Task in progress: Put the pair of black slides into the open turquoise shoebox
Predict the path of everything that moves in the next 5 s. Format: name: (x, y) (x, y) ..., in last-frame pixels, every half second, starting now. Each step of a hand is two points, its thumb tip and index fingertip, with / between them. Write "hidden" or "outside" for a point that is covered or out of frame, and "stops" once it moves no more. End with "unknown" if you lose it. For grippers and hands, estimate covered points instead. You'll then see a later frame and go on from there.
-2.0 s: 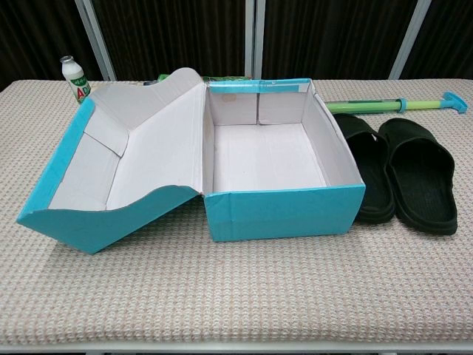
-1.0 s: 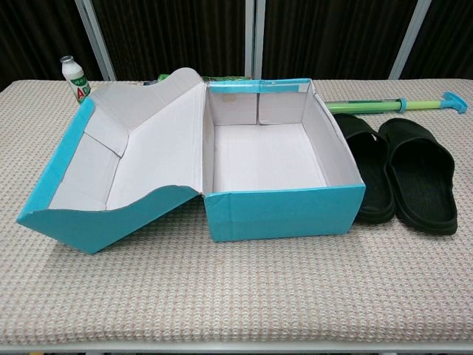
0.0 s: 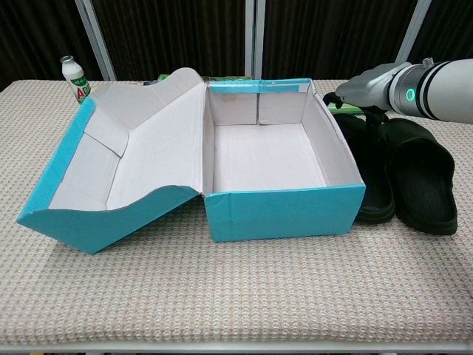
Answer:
black slide sandal: (360, 167) (360, 167) (362, 168) (370, 158) (380, 125) (341, 103) (254, 107) (215, 112) (212, 133) (215, 145) (229, 147)
turquoise shoebox: (198, 159) (198, 159) (198, 159) (198, 159) (198, 159) (198, 159) (198, 159) (198, 159) (196, 162) (189, 167) (195, 167)
five-fingered robot hand: (372, 141)/(325, 104) (370, 147)/(329, 117) (363, 146)/(331, 119) (368, 126)/(338, 103) (389, 87)/(354, 68) (351, 65)/(315, 44) (267, 71)/(238, 48) (228, 78)/(207, 54) (226, 105)/(209, 80) (233, 123)/(213, 95) (244, 133)/(223, 84)

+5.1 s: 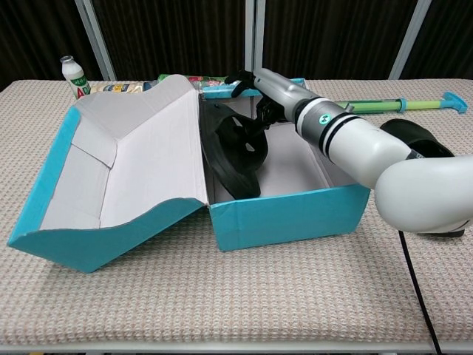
black slide sandal: (232, 147) (232, 147) (232, 147) (232, 147) (235, 152) (239, 153) stops
black slide sandal: (422, 177) (422, 177) (422, 177) (422, 177) (422, 177) (422, 177) (422, 177) (422, 177) (422, 177) (423, 174) (431, 160)
five-fingered robot hand: (246, 135)/(225, 82) (244, 136)/(236, 67) (246, 82)/(217, 88) (238, 105)/(196, 122) (240, 119)/(199, 142) (244, 122)/(206, 140) (287, 120)/(250, 105) (387, 127)/(350, 66) (436, 147)/(393, 100) (431, 148)/(386, 113) (421, 128)/(391, 115)

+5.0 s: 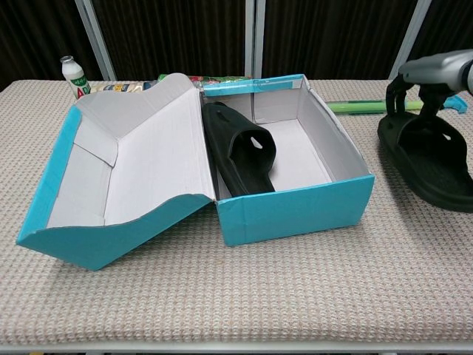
black slide sandal: (431, 160) (387, 80) (295, 89) (279, 107) (284, 122) (286, 126) (293, 131) (293, 135) (291, 135) (292, 138) (294, 140)
five-fingered robot hand: (421, 128)/(391, 115) (392, 37)/(353, 25) (306, 52)/(274, 33) (289, 75)/(260, 50) (295, 97)/(265, 68) (305, 114)/(278, 72) (313, 118)/(291, 66) (314, 128)/(290, 67) (302, 118)/(271, 74) (285, 105)/(261, 86) (280, 106)/(264, 94)

